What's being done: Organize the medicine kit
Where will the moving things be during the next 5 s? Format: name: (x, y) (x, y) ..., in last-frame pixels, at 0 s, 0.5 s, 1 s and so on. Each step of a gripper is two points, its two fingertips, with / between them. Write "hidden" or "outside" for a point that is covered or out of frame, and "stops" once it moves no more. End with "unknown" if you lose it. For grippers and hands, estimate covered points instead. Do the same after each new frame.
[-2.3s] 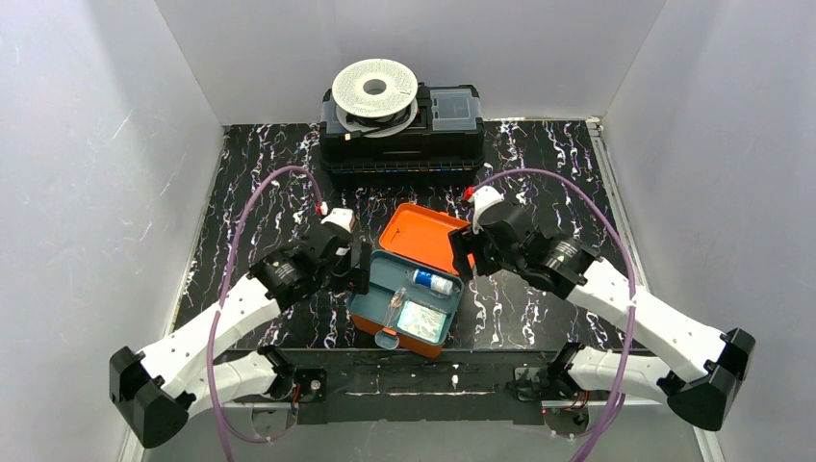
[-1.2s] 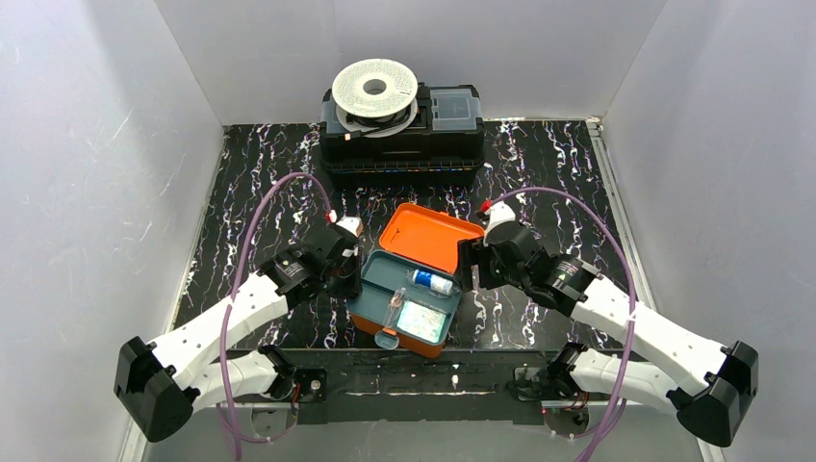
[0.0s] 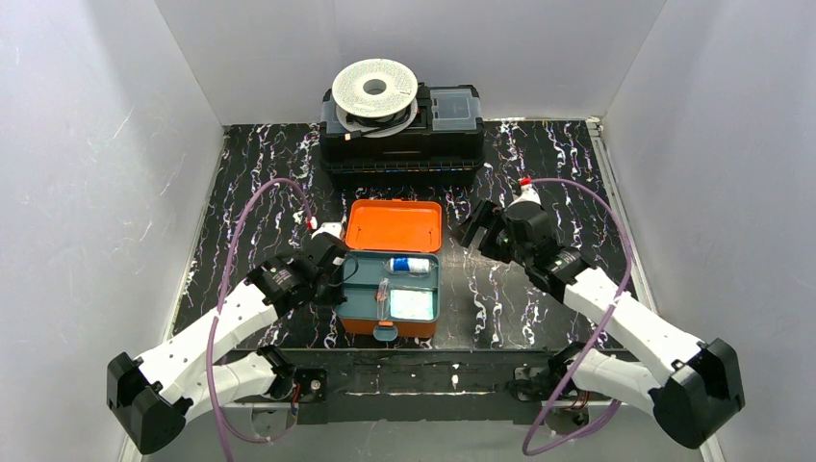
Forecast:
orange medicine kit box: (391, 268) (391, 268) (391, 272) (391, 269) (392, 266) (392, 268) (393, 270) (392, 284) (391, 292) stops
robot's left gripper: (342, 293)/(343, 293) (342, 294)/(343, 294) (341, 295)/(342, 296) (342, 296)/(343, 296) (343, 295)/(343, 296) (348, 290)/(348, 290) (343, 275)/(363, 276) (328, 274)/(355, 273) (313, 293)/(341, 292) (319, 275)/(351, 276) (352, 234)/(388, 240)
robot's right gripper: (452, 230)/(479, 242) (437, 220)/(461, 232) (421, 211)/(442, 221) (416, 206)/(432, 213) (417, 201)/(431, 201) (418, 209)/(431, 202) (415, 230)/(429, 217) (405, 254)/(420, 237) (409, 279)/(426, 261) (415, 302)/(435, 284) (432, 338)/(451, 322)

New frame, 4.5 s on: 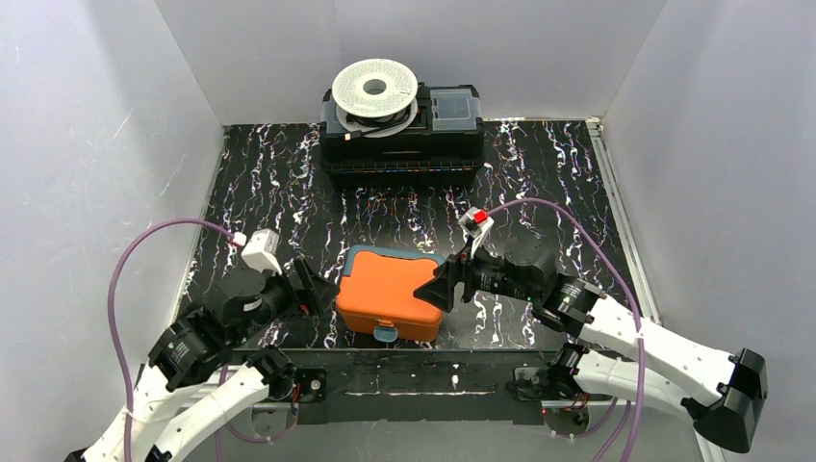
orange medicine kit box: (391, 294) (391, 295) (391, 295) (388, 293) (381, 288) (370, 282) (368, 286) (375, 287) stops
robot's left gripper: (310, 286)/(339, 286) (340, 249)/(375, 253) (368, 228)/(402, 235) (377, 239)/(403, 244) (363, 243)/(389, 246) (352, 252)/(379, 254) (329, 274)/(358, 275) (328, 286)/(357, 285) (342, 294)/(367, 293) stops
robot's right gripper: (414, 291)/(432, 272) (427, 325)/(447, 308) (431, 351)/(450, 339) (426, 342)/(443, 337) (426, 321)/(447, 319) (422, 290)/(443, 292) (406, 267)/(427, 267) (417, 258)/(440, 257) (428, 281)/(449, 282) (426, 279)/(440, 282) (425, 280)/(434, 284)

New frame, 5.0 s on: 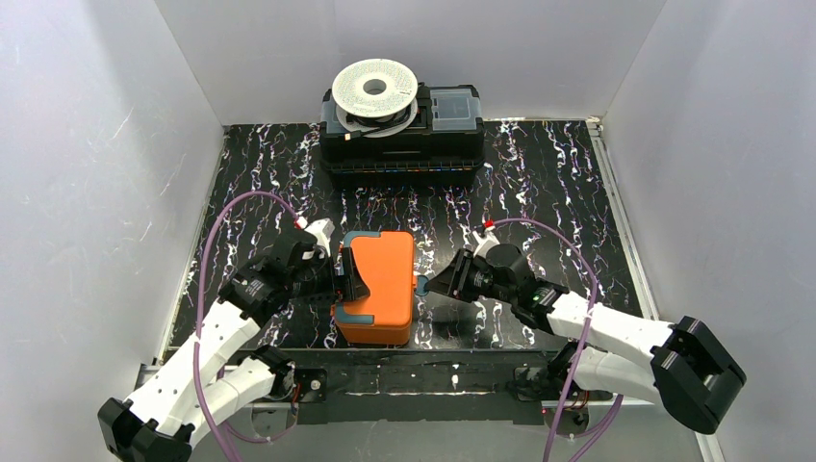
robot's right gripper: (425, 283)/(434, 287) (421, 281)/(426, 283) (423, 282)/(425, 283) (431, 279)/(433, 279) (431, 277)/(433, 277) (428, 275)/(431, 275) (424, 274)/(428, 274) (416, 278)/(421, 277) (415, 279)/(421, 278) (411, 276)/(416, 276) (404, 272)/(408, 272)

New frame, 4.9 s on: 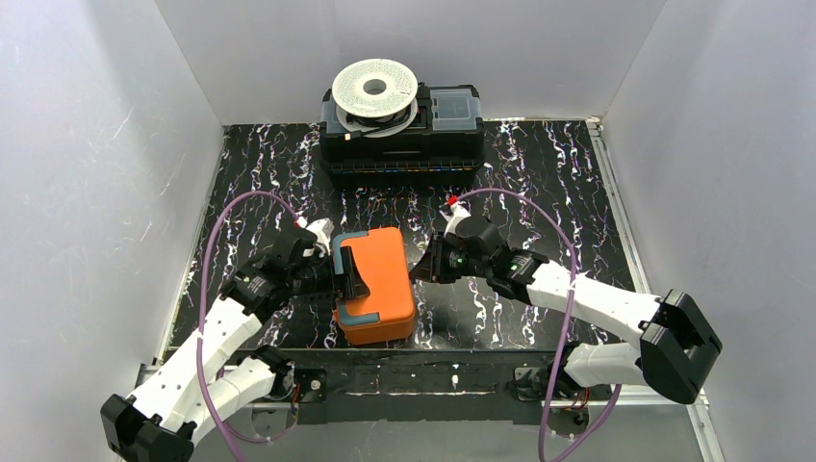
robot's left gripper: (344, 293)/(370, 292) (339, 294)/(366, 292) (338, 291)/(366, 290) (319, 282)/(353, 283) (307, 278)/(344, 280) (334, 277)/(367, 278) (344, 274)/(374, 275) stops
robot's right gripper: (408, 274)/(412, 274) (401, 270)/(405, 271) (404, 276)/(416, 276) (415, 268)/(440, 263) (426, 264)/(453, 260) (416, 263)/(426, 264) (410, 264)/(415, 265) (415, 265)/(419, 266) (421, 265)/(424, 266) (420, 267)/(421, 267) (418, 260)/(418, 260)

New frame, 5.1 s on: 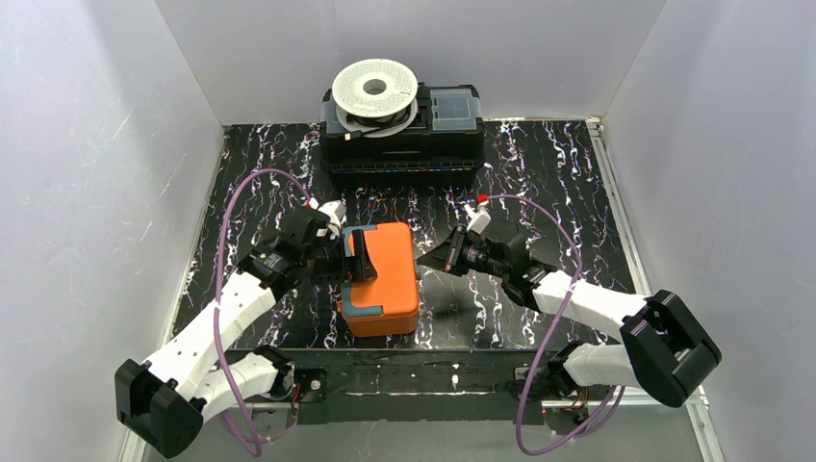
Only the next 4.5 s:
robot's left gripper: (348, 274)/(377, 275) (349, 274)/(378, 275) (349, 274)/(378, 275) (348, 274)/(377, 275) (348, 274)/(377, 275) (350, 275)/(379, 276) (350, 275)/(379, 277) (350, 275)/(379, 277) (335, 273)/(368, 277) (301, 266)/(340, 270)
robot's right gripper: (418, 260)/(418, 260) (418, 260)/(418, 261) (417, 261)/(418, 261) (417, 268)/(418, 269) (419, 287)/(421, 287) (429, 278)/(429, 278) (425, 276)/(425, 276) (423, 276)/(423, 276) (438, 264)/(454, 265) (467, 267)/(502, 266)

